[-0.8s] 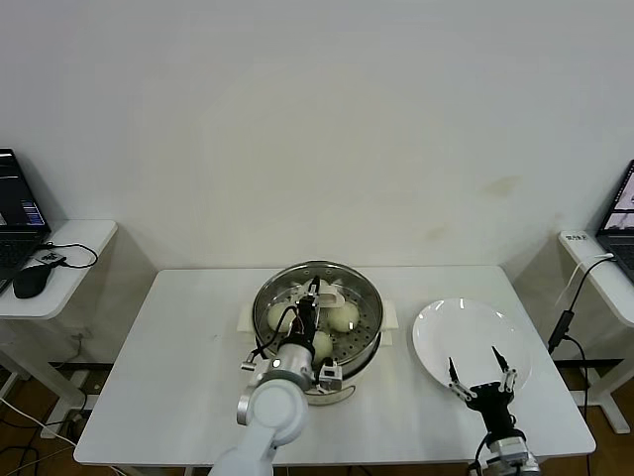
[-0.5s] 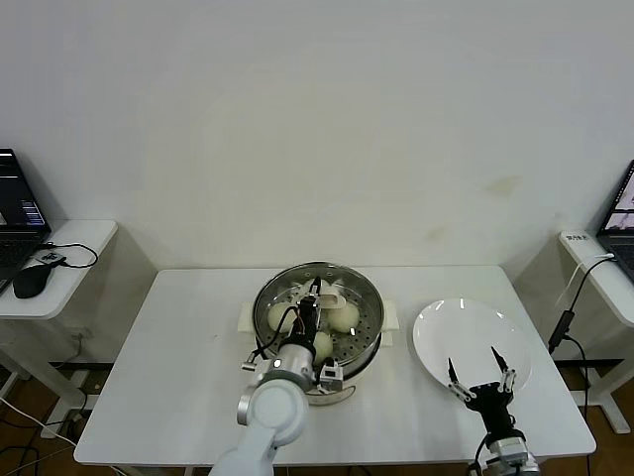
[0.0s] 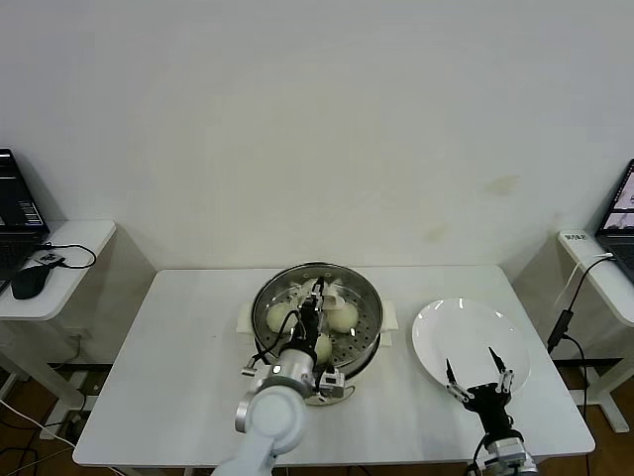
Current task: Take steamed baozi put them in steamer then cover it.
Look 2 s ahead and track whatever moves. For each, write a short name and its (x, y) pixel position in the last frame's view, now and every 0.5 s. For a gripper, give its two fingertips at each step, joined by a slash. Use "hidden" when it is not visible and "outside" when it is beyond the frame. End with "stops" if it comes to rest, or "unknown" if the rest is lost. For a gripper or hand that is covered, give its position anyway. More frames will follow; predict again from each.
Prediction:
robot's left gripper: (324, 278)/(324, 284) (304, 279)/(312, 303) (211, 320)/(250, 344) (150, 370)/(199, 372) (134, 392)/(182, 387)
robot's right gripper: (492, 349)/(450, 359) (491, 352)/(449, 362) (488, 355)/(447, 366) (481, 365)/(441, 376) (467, 370)/(428, 382)

